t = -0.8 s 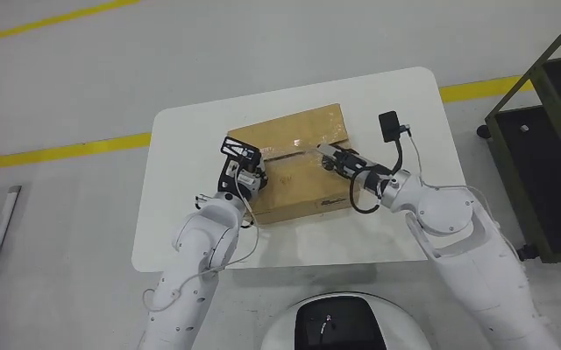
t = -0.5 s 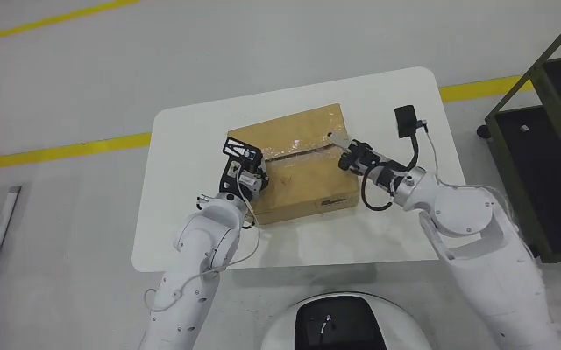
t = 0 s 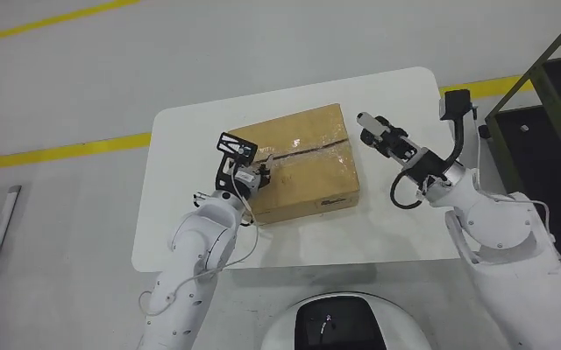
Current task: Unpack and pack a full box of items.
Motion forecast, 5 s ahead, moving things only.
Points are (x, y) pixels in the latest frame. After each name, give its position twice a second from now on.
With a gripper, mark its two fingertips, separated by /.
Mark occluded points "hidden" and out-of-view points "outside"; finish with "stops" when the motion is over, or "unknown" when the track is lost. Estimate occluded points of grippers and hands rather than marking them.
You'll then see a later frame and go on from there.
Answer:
robot's left gripper: (251, 148)/(275, 157) (185, 153)/(244, 168) (136, 175)/(199, 179) stops
robot's right gripper: (360, 118)/(367, 129) (335, 140)/(335, 140) (268, 161)/(268, 161) (240, 167)/(240, 167) (274, 154)/(274, 154) (308, 137)/(309, 137) (242, 154)/(242, 154) (266, 148)/(266, 147) (308, 142)/(308, 142) (358, 135)/(358, 135) (240, 153)/(240, 153)

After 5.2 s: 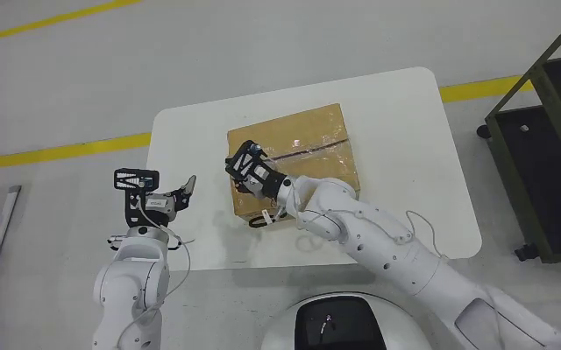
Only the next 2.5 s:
robot's right gripper: (227, 163)/(227, 163) (258, 162)/(258, 161) (305, 148)/(305, 148) (362, 138)/(363, 138) (405, 162)/(405, 162) (392, 187)/(442, 172)

